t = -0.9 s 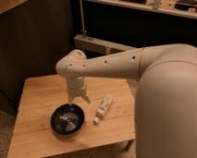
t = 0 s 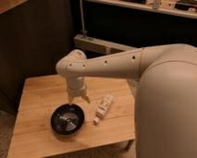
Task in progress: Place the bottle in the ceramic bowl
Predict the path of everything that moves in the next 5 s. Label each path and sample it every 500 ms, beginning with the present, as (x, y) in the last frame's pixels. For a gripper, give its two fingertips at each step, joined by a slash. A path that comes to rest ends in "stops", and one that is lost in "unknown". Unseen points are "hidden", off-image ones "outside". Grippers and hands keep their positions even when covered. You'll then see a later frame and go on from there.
robot's right gripper: (69, 103)/(89, 101) (69, 103)/(89, 101) (69, 103)/(89, 101) (70, 103)/(89, 101) (80, 100)/(99, 101) (96, 97)/(113, 101) (106, 92)/(122, 100) (113, 88)/(126, 99) (109, 86)/(122, 96) (104, 89)/(117, 97) (101, 95)/(115, 101)

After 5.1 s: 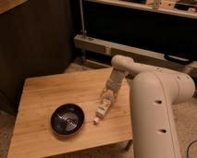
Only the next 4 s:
small white bottle: (104, 109) (103, 109) (103, 110) (100, 108) (90, 104) (78, 102) (70, 105) (68, 109) (71, 110)
robot's right gripper: (100, 96)/(114, 103) (97, 104)/(112, 109) (100, 108)/(108, 111) (102, 107)/(103, 108) (95, 99)/(97, 99) (79, 95)/(80, 95) (68, 99)/(69, 99) (60, 104)/(71, 102) (64, 105)/(79, 105)

